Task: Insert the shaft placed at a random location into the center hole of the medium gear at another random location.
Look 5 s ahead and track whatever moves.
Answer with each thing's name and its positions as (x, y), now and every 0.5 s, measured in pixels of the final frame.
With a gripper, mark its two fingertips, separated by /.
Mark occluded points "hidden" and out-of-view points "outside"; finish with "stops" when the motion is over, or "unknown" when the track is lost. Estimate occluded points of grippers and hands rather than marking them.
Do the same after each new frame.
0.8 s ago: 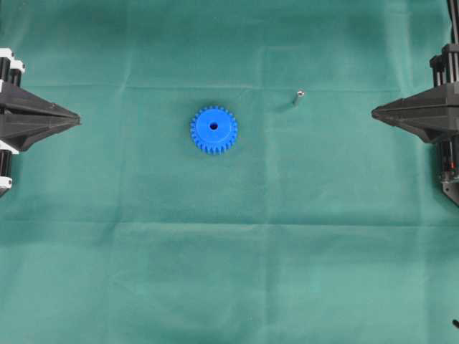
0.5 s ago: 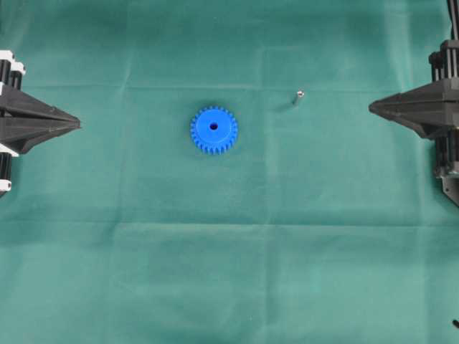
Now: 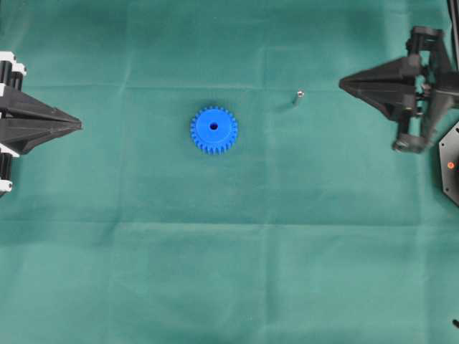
small metal shaft: (298, 98) (298, 98) (298, 98) (298, 98) (298, 98) (295, 91) (294, 82) (279, 91) (242, 103) (212, 113) hidden
robot's left gripper: (58, 108)/(57, 114) (60, 109)/(59, 115) (62, 111)/(62, 117) (64, 113)/(63, 118) (65, 113)/(64, 119) stops
robot's right gripper: (334, 88)/(336, 76) (305, 100)/(315, 63) (295, 103)/(306, 70) (290, 105)/(301, 73) (293, 93)/(295, 88) (289, 86)/(291, 80) (290, 74)/(292, 68) (275, 85)/(277, 79) (212, 102)/(213, 95) (201, 105)/(202, 99) (201, 114)/(202, 108)

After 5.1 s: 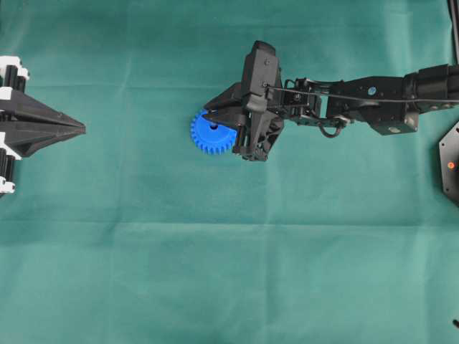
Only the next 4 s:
robot's right gripper: (200, 113)/(201, 107) (199, 112)/(200, 106) (198, 110)/(199, 103) (200, 117)/(201, 111) (200, 117)/(201, 111) (202, 116)/(203, 110) (203, 116)/(204, 110) (206, 124)/(207, 118) (206, 124)/(207, 118)

